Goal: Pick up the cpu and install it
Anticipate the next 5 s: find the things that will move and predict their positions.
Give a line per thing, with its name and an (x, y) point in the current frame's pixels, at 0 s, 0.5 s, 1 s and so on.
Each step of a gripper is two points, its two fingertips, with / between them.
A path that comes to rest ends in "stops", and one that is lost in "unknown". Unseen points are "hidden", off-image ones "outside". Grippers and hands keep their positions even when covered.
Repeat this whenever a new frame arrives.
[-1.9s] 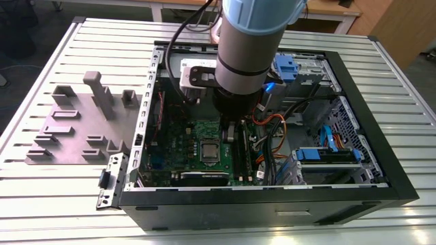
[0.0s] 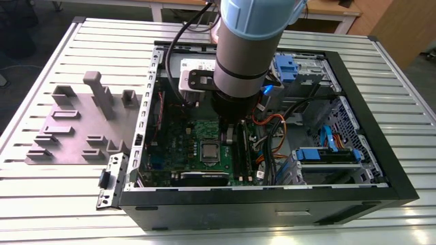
gripper: (225, 140)/(225, 140) (225, 140)/(225, 140) (225, 140)/(225, 140) (225, 142)/(225, 142) (225, 144)/(225, 144) (226, 145)/(226, 146) (226, 146)/(226, 147) stops

